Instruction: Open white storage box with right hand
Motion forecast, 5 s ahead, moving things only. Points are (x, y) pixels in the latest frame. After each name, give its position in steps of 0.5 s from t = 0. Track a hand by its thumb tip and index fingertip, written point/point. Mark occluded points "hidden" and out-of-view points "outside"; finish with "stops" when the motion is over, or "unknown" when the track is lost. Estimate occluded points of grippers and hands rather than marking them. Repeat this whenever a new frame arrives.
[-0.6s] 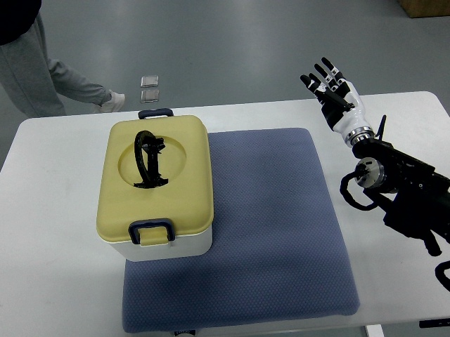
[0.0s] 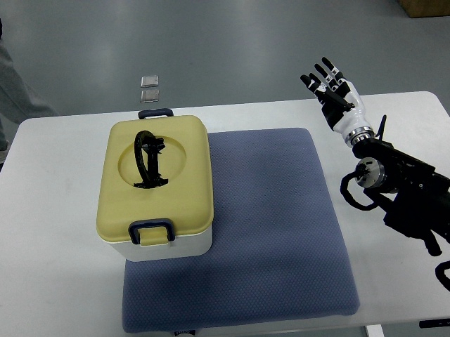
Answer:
yellow box lid with black handle: (155, 178) (155, 178) (155, 178) (155, 178) (155, 178) (155, 179) (155, 179) (154, 179) (154, 178) (152, 178) (147, 172)
white and black robot hand: (310, 76)/(323, 59) (276, 75)/(277, 38) (242, 73)/(231, 17) (193, 103)/(136, 52) (161, 146)/(80, 139) (174, 160)/(107, 165) (171, 162)/(120, 167) (168, 160)/(128, 166) (164, 158)/(135, 164) (159, 154)/(138, 159) (160, 135)/(139, 137)

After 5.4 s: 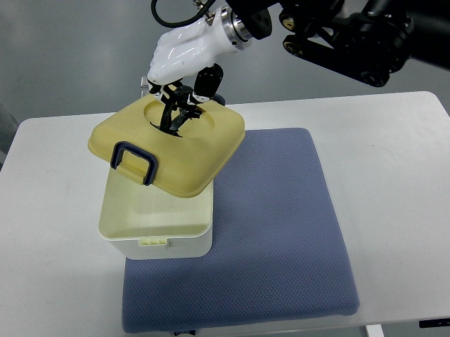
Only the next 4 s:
yellow box lid with black handle: (168, 142) (230, 117) (262, 136) (271, 159) (271, 179) (268, 188) stops
white and black robot hand: (193, 102)/(169, 100) (253, 82)/(236, 79) (288, 108)/(271, 105) (291, 135)/(275, 133) (278, 156)/(261, 154) (277, 170)/(251, 170) (280, 165)/(229, 146) (262, 111)/(239, 59) (276, 66)/(283, 9)

